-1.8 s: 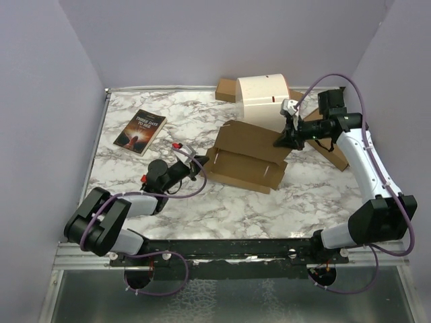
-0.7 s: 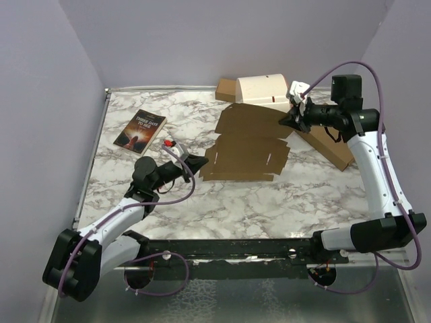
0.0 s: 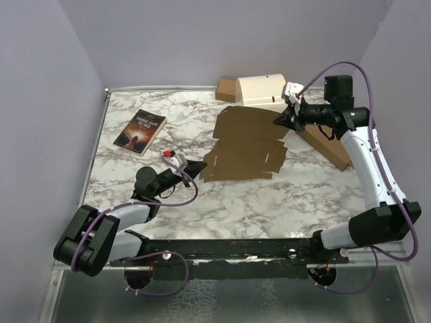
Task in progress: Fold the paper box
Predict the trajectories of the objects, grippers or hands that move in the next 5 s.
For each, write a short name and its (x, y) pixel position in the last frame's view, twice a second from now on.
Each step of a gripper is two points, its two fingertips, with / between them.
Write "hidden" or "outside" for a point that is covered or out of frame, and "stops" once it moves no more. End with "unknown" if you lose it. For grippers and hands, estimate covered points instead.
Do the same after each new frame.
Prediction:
brown cardboard box: (247, 145) (242, 141) (246, 144) (248, 151) (247, 157) (245, 158) (243, 159) stops
robot's left gripper: (207, 163)/(207, 163) (202, 159)/(202, 159) (206, 160)/(207, 161) (210, 172)/(211, 173) (208, 175)/(208, 175) (205, 174)/(206, 175) (202, 172)/(202, 172) (201, 171)/(201, 172) (201, 169)/(202, 169) (204, 165)/(204, 165) (204, 166)/(204, 167)
robot's right gripper: (274, 121)/(275, 120) (268, 119)/(268, 117) (273, 116)/(274, 115) (273, 127)/(273, 126) (269, 131)/(269, 130) (270, 135)/(270, 134) (269, 140)/(269, 138) (270, 146)/(270, 144) (271, 151)/(270, 150) stops

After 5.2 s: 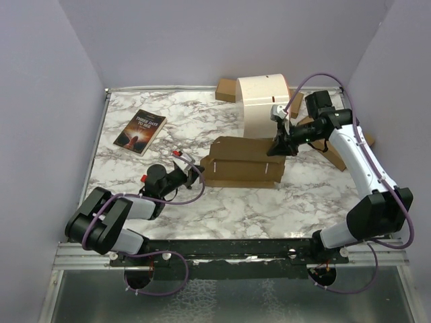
robot's left gripper: (203, 167)/(204, 168) (204, 167)/(204, 167) (204, 165)/(204, 165) (204, 169)/(204, 170) (204, 169)/(204, 169) (204, 168)/(205, 168) (210, 162)/(210, 163) (208, 165)/(209, 166) (204, 166)/(208, 172) (186, 154)/(194, 160) (195, 165)/(199, 168)

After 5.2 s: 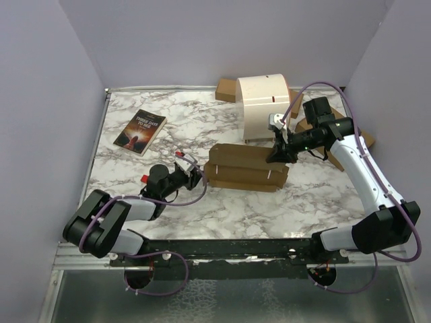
brown cardboard box: (246, 168) (249, 168) (249, 168) (250, 168) (251, 168) (251, 168) (250, 167) (249, 166) (247, 163) (246, 161) (244, 157)
robot's left gripper: (201, 167)/(206, 171) (206, 167)/(212, 175) (207, 163)/(215, 174) (210, 165)/(218, 177) (212, 167)/(221, 177) (215, 167)/(223, 175) (213, 168)/(222, 177) (212, 166)/(221, 177) (212, 164)/(221, 175) (210, 164)/(218, 173) (212, 164)/(216, 168)

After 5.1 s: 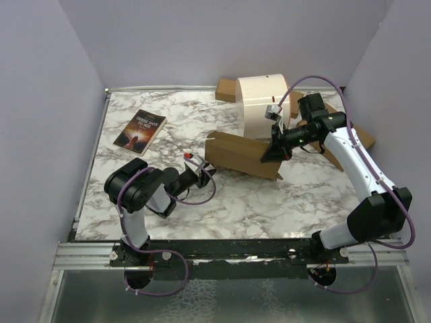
brown cardboard box: (244, 156) (244, 155) (243, 153) (240, 143) (245, 154) (246, 162) (246, 164) (244, 165) (242, 165) (241, 164) (241, 159)
robot's left gripper: (211, 163)/(216, 169) (204, 159)/(214, 169) (205, 151)/(215, 161) (194, 155)/(205, 165) (173, 142)/(191, 154) (187, 157)/(201, 168) (198, 166)/(205, 171) (202, 158)/(202, 158) (199, 169)/(199, 169) stops
robot's right gripper: (261, 160)/(261, 159) (260, 160)/(260, 159) (259, 156)/(260, 155) (265, 138)/(265, 137) (269, 144)/(269, 143) (270, 148)/(270, 148) (270, 148)/(270, 147) (265, 142)/(265, 141) (261, 153)/(261, 152) (262, 156)/(262, 155) (261, 153)/(262, 151)

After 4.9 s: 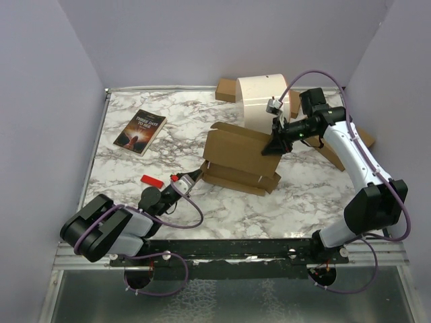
robot's left gripper: (202, 170)/(202, 170) (201, 170)/(202, 171) (201, 172)/(201, 172) (201, 173)/(203, 174) (197, 168)/(203, 173) (172, 159)/(182, 164) (178, 164)/(187, 168) (194, 169)/(202, 177) (196, 167)/(205, 179) (200, 162)/(209, 175) (203, 161)/(212, 175)

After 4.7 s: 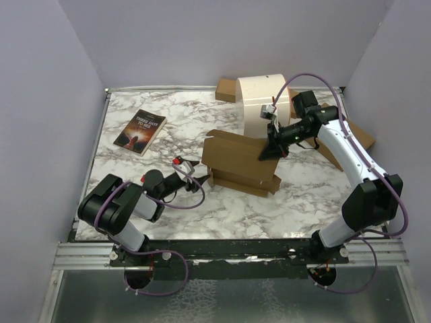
robot's left gripper: (201, 162)/(210, 175) (207, 163)/(214, 175) (212, 169)/(216, 175) (212, 169)/(213, 170) (211, 171)/(211, 172) (207, 175)/(208, 176) (205, 172)/(208, 174) (205, 168)/(206, 169) (205, 163)/(206, 164) (203, 161)/(205, 162) (202, 163)/(205, 166)
robot's right gripper: (259, 158)/(259, 158) (258, 159)/(258, 158) (258, 159)/(258, 158) (259, 159)/(259, 158) (256, 154)/(257, 151) (253, 154)/(253, 153) (252, 154)/(252, 153) (252, 152)/(252, 151) (252, 148)/(252, 148) stops

